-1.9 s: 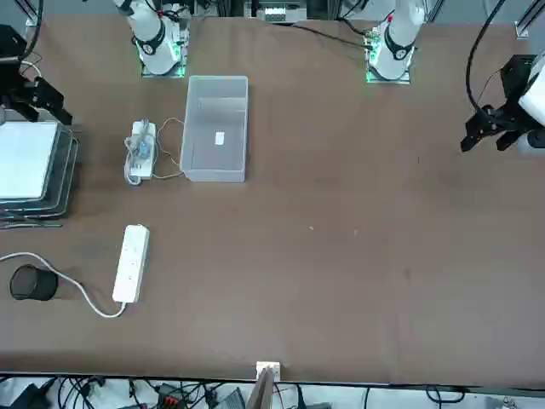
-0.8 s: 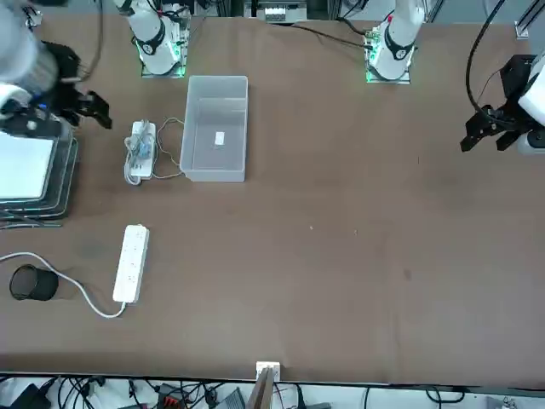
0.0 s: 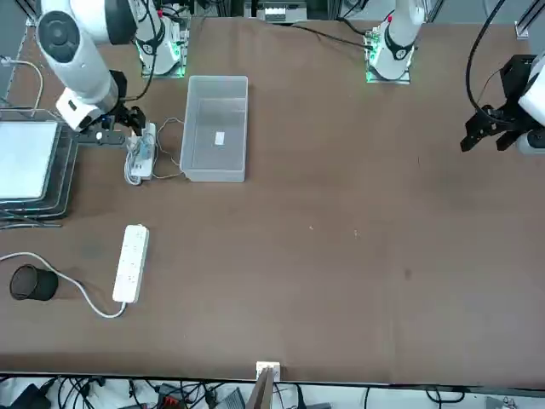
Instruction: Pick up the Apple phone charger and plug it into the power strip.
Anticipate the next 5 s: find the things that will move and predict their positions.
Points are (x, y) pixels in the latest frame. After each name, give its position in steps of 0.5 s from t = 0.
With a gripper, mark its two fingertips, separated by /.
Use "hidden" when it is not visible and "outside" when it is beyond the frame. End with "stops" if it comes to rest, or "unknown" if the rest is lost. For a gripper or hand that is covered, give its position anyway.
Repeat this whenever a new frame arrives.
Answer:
left gripper: (140, 135)/(112, 133) (146, 140)/(122, 138) (152, 144)/(131, 142) (155, 146)/(135, 144) (154, 147)/(136, 146) (153, 149)/(136, 147) stops

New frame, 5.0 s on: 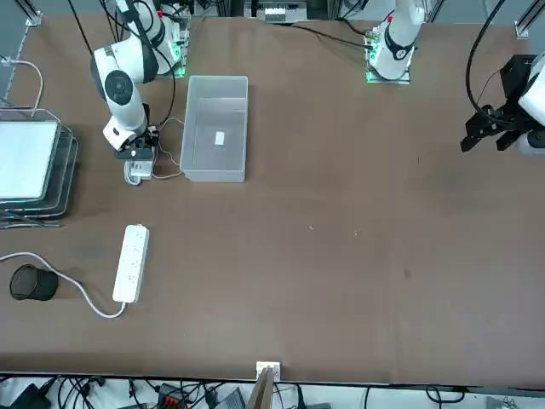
light blue phone charger: hidden hidden hidden hidden hidden hidden hidden (130, 217) (132, 220) (134, 223) (132, 230)
left gripper: (150, 150)/(139, 149) (149, 150)/(139, 149) (148, 151)/(137, 150) (146, 152)/(135, 150) (143, 155)/(132, 153) (139, 169)/(130, 164) (138, 192)/(133, 186) (137, 215)/(136, 208) (138, 224)/(139, 217) (140, 228)/(141, 221) (138, 234)/(139, 228)

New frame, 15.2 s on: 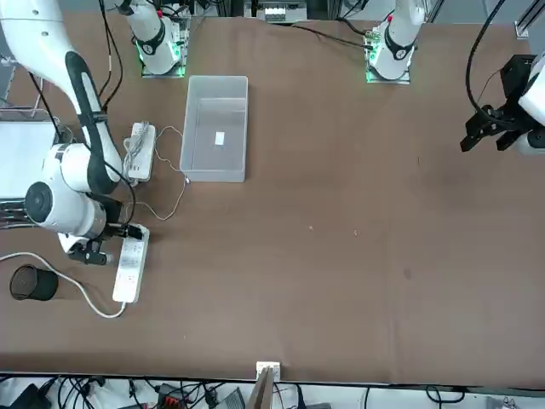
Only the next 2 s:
left gripper: (141, 239)/(141, 228) (129, 234)/(128, 224) (113, 224)/(110, 212) (94, 203)/(89, 185) (78, 181)/(72, 159)

